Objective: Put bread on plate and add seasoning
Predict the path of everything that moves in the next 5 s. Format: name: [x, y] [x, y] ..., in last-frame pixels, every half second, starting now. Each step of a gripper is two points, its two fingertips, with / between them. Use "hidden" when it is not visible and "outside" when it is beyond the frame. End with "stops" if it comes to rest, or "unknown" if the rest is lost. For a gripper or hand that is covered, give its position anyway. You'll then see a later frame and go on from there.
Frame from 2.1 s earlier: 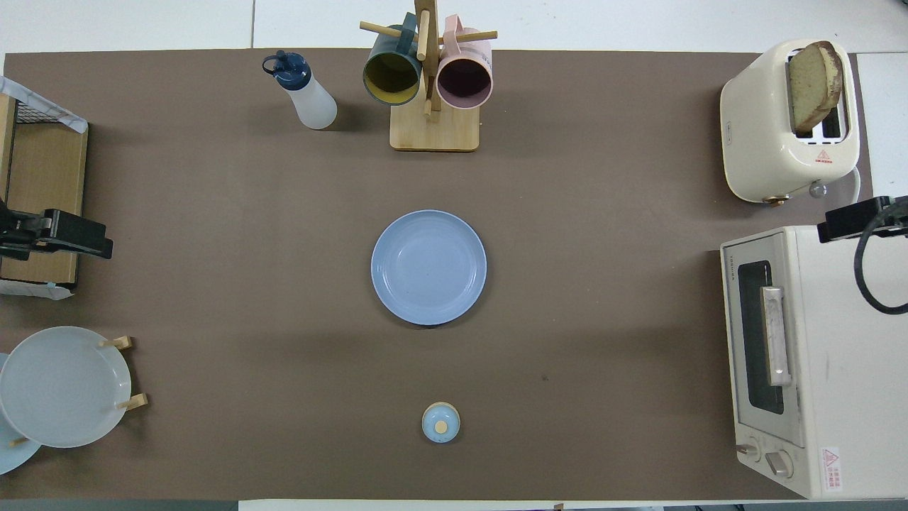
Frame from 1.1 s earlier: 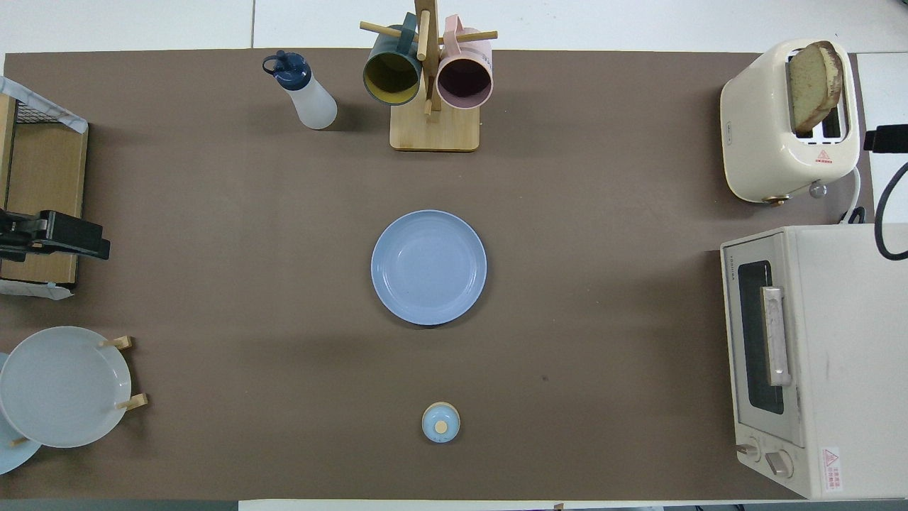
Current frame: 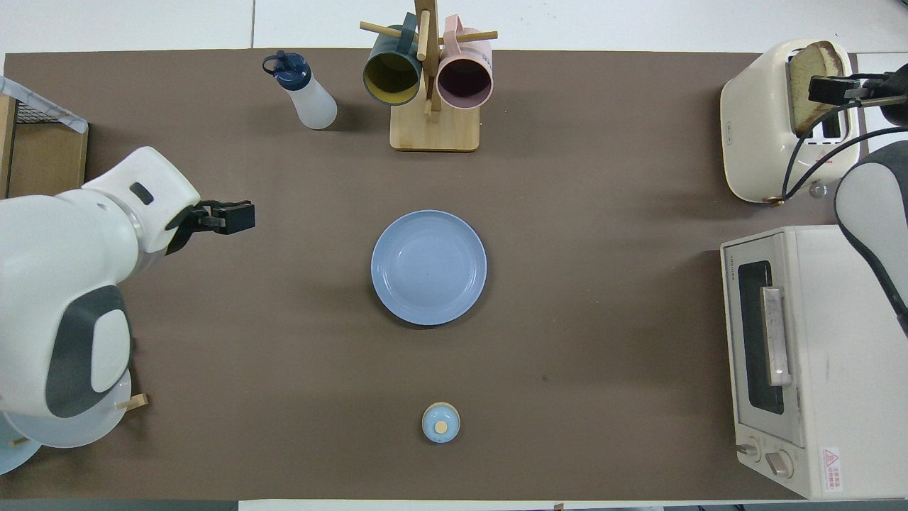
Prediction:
slice of bread: [810, 91] [811, 90] [815, 95] [800, 121] [685, 164] [555, 195] [426, 219] [401, 255] [412, 260] [422, 265] [439, 270]
seasoning bottle with blue cap: [304, 92] [304, 92] [304, 92] [304, 92] [304, 92] [304, 92] [304, 92] [306, 91] [302, 85] [290, 73] [258, 67]
robot's left gripper: [239, 203]/[174, 200] [319, 202]/[266, 195] [333, 190]/[284, 186] [345, 148]/[295, 149] [335, 117]/[285, 120] [331, 107]/[281, 110] [328, 95]/[278, 99] [335, 93]/[289, 96] [326, 86]/[296, 88] [314, 72]/[286, 76] [278, 67]/[247, 66]
robot's right gripper: [883, 76]/[815, 80] [861, 74]/[808, 77] [841, 74]/[833, 75] [837, 94]/[831, 96] [672, 149]/[666, 150] [556, 162]/[551, 161] [438, 202]/[434, 202] [408, 242]/[404, 242] [423, 247]/[419, 246] [436, 252]/[432, 251] [469, 261]/[465, 260]

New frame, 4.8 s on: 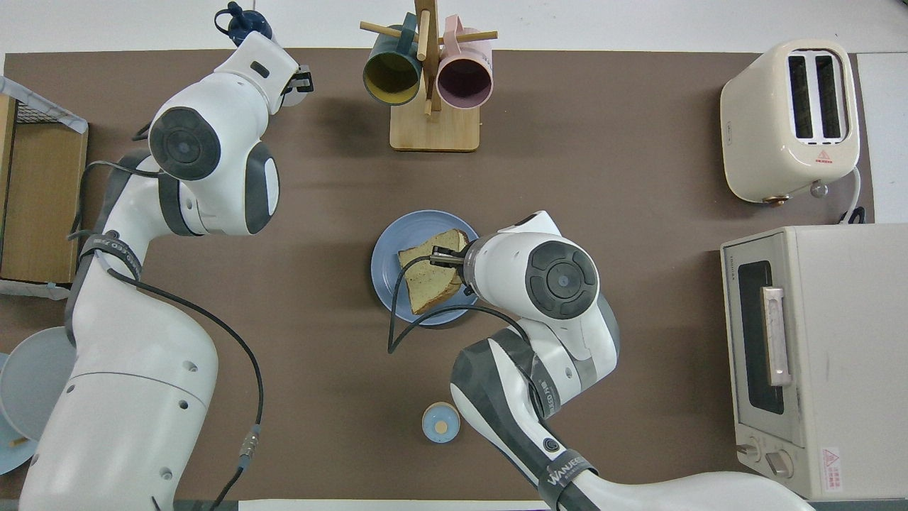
seasoning bottle with blue cap: [268, 61] [240, 78] [207, 155] [229, 241] [266, 281] [285, 295] [288, 299] [289, 300] [289, 299] [292, 299] [299, 302]
robot's left gripper: [292, 64]/[263, 66] [259, 94]/[227, 82] [225, 185]/[202, 160] [230, 270]/[220, 237] [274, 313]/[268, 279] [286, 326]/[280, 291] [286, 326]/[280, 291] [291, 328]/[284, 293] [289, 327]/[282, 293] [285, 320]/[277, 286] [293, 329]/[286, 295]
robot's right gripper: [459, 260]/[455, 259] [482, 258]/[476, 256] [505, 259]/[458, 246] [498, 268]/[442, 255] [474, 292]/[409, 266] [376, 310]/[322, 288] [353, 301]/[313, 290] [325, 286]/[294, 277] [315, 284]/[304, 280] [311, 266]/[306, 263] [328, 241]/[317, 232]

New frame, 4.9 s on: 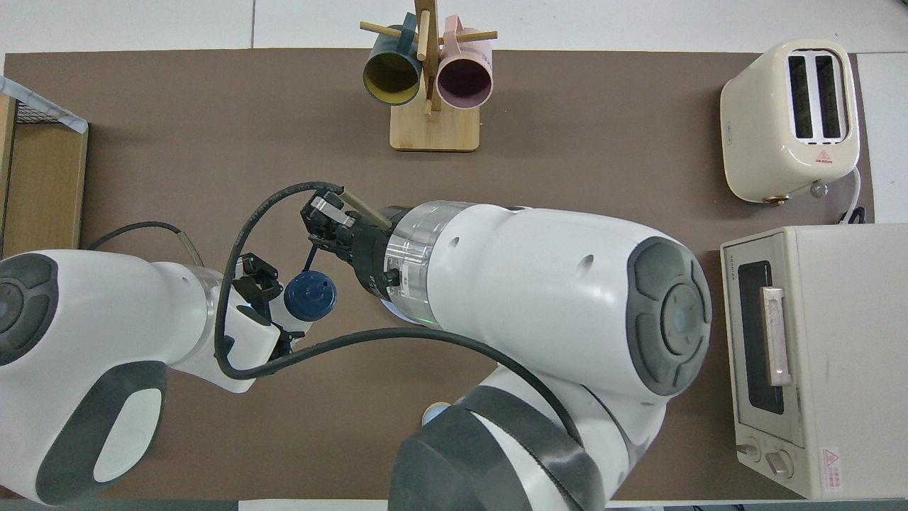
seasoning bottle with blue cap: [299, 302] [297, 301] [311, 288] [356, 261] [371, 252] [348, 257] [353, 246] [356, 229] [353, 212] [364, 227] [357, 226]
robot's left gripper: [294, 329]/[287, 294] [287, 329]/[280, 294] [287, 318]/[276, 285] [321, 283]/[311, 253] [339, 281]/[335, 252] [319, 270]/[317, 240] [322, 255]/[328, 226] [351, 248]/[363, 220] [318, 205]/[329, 176] [367, 238]/[380, 211] [305, 215]/[315, 187]
robot's right gripper: [323, 237]/[320, 234] [403, 251]/[357, 216] [725, 215]/[657, 197] [870, 242]/[794, 231] [870, 269]/[794, 261] [890, 266]/[814, 257] stops

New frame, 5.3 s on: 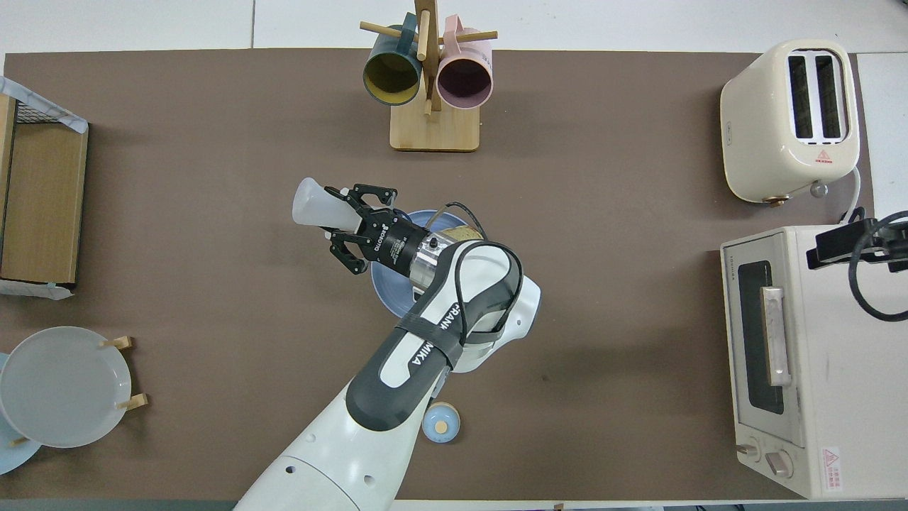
seasoning bottle with blue cap: [345, 217] [385, 239] [347, 216] [298, 157] [262, 106] [255, 96] [274, 98] stops
robot's left gripper: [313, 216]/[323, 187] [360, 236]/[373, 209] [318, 219]/[323, 189] [288, 186]/[269, 158] [260, 126]/[229, 110] [279, 105]/[249, 99] [286, 95]/[259, 90] [295, 98]/[269, 94] [298, 101]/[273, 98] [304, 105]/[266, 100] [306, 109]/[264, 104]

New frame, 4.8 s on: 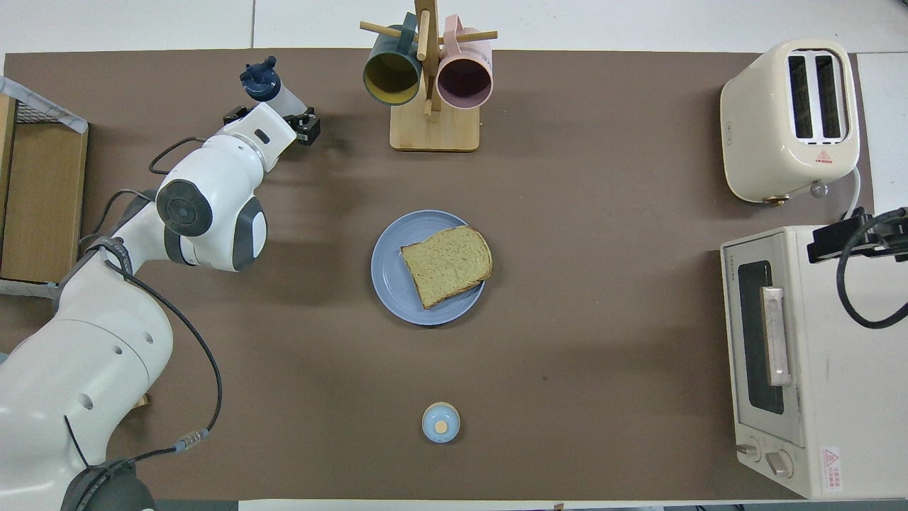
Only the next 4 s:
robot's left gripper: [306, 107]/[264, 102] [306, 115]/[264, 109] [302, 122]/[255, 116] [311, 162]/[257, 156] [263, 171]/[192, 168] [82, 208]/[3, 193] [66, 223]/outside [79, 219]/outside [106, 230]/[26, 227]

